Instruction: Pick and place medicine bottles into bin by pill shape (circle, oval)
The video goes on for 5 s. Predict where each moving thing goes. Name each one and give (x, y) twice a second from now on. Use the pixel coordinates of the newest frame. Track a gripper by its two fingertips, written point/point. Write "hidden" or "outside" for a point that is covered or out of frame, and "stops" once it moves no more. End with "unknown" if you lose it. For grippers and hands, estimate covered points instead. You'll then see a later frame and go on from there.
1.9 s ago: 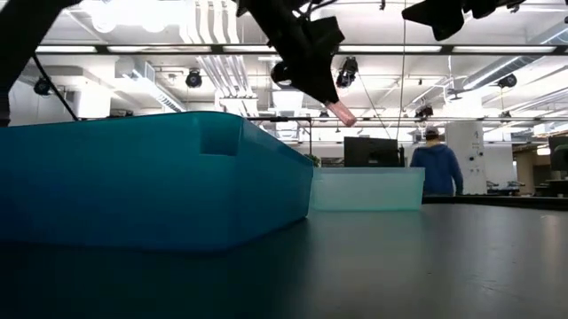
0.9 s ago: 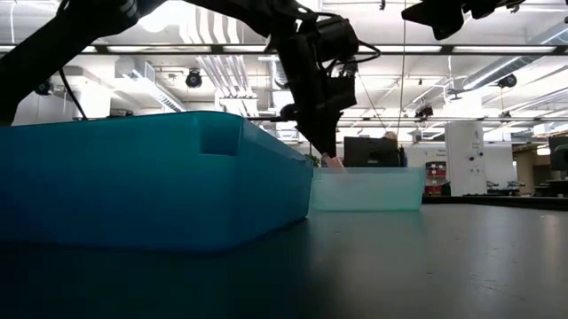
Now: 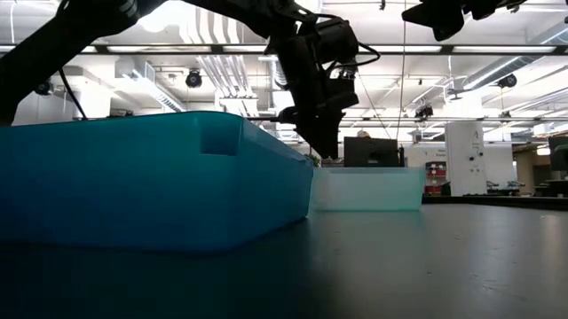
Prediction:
left gripper: (323, 159)/(337, 159) (335, 116)/(345, 113) (315, 3)/(323, 3) outside outside outside outside outside outside outside outside
right gripper: (403, 19)/(401, 13) (404, 21)/(402, 15) (405, 34)/(403, 27) (415, 75)/(407, 69) (496, 122)/(460, 115) (560, 136)/(552, 112) outside outside outside outside outside

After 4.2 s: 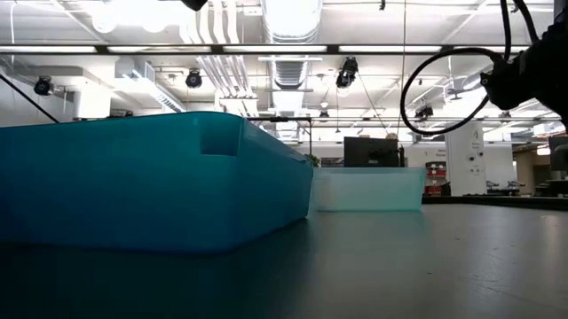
greenish bottle with red pills: hidden hidden hidden (392, 44) (298, 57) hidden hidden hidden hidden hidden hidden
left gripper: outside outside outside (213, 16)/(215, 9) (194, 27)/(196, 20) (189, 32)/(191, 25) stops
right gripper: outside outside outside (395, 38)/(382, 33) (301, 51)/(287, 46) (246, 102)/(231, 97) (235, 147)/(219, 142) (243, 176)/(224, 170) (243, 150)/(227, 144) (241, 119)/(230, 113) outside

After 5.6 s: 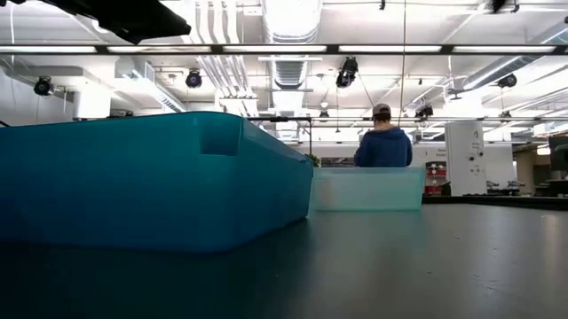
bluish bottle with dark pills: hidden hidden hidden hidden hidden hidden hidden (506, 87) (408, 62) (335, 17) (327, 54)
left gripper: (189, 34)/(191, 27) (189, 34)/(191, 27) (189, 34)/(191, 27) (189, 34)/(191, 27) (189, 34)/(191, 27) (190, 30)/(192, 23) (192, 25)/(194, 18) (196, 21)/(198, 14) (213, 24)/(215, 16) (234, 18)/(236, 11) (234, 3)/(235, 1)
right gripper: outside outside outside outside outside outside outside (514, 74)/(503, 65) (414, 56)/(408, 48) (346, 13)/(342, 4) (337, 51)/(332, 41)

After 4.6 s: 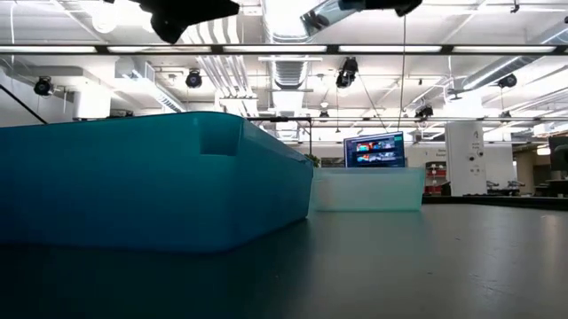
bluish bottle with dark pills: (329, 12) (327, 64) (326, 73) (311, 78) (296, 83) (262, 107) hidden hidden hidden hidden hidden
left gripper: (238, 13)/(240, 6) (233, 0)/(234, 0) (233, 0)/(234, 0) (231, 0)/(233, 0) (230, 0)/(232, 0) (222, 0)/(223, 0) (217, 0)/(219, 0) (218, 2)/(220, 1) (219, 6)/(222, 3) (221, 10)/(223, 5) (217, 61)/(224, 55)
right gripper: (342, 10)/(338, 1) (335, 61)/(331, 50) (334, 67)/(330, 58) (319, 69)/(314, 60) (304, 71)/(298, 62) (265, 99)/(258, 90) (244, 142)/(234, 134) (260, 150)/(247, 133) (292, 129)/(274, 97) (324, 108)/(301, 61) (349, 84)/(331, 47)

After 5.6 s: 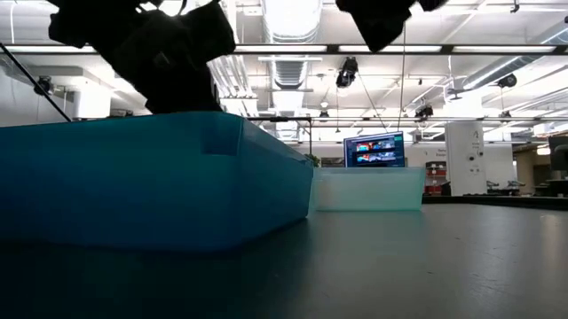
left gripper: (209, 159)/(224, 154) (207, 160)/(221, 155) (205, 161)/(219, 156) (199, 65)/(205, 58) (184, 36)/(187, 29) (164, 55)/(167, 48) (144, 76)/(146, 69) (137, 73)/(138, 66) (139, 78)/(141, 71) (140, 83)/(142, 76) (142, 88)/(143, 81)
right gripper: (375, 52)/(371, 47) (377, 56)/(372, 51) (378, 60)/(373, 55) (358, 26)/(355, 20) (357, 28)/(355, 22) (389, 41)/(387, 35) (433, 45)/(431, 38) (465, 23)/(463, 17) (446, 66)/(445, 59) (444, 68)/(444, 62) (443, 70)/(442, 64)

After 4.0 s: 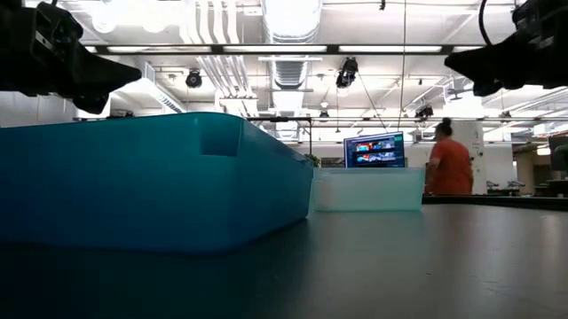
left gripper: (139, 78)/(141, 71) (140, 83)/(142, 76) (142, 88)/(143, 81) (143, 93)/(143, 86) (143, 96)/(144, 90) stops

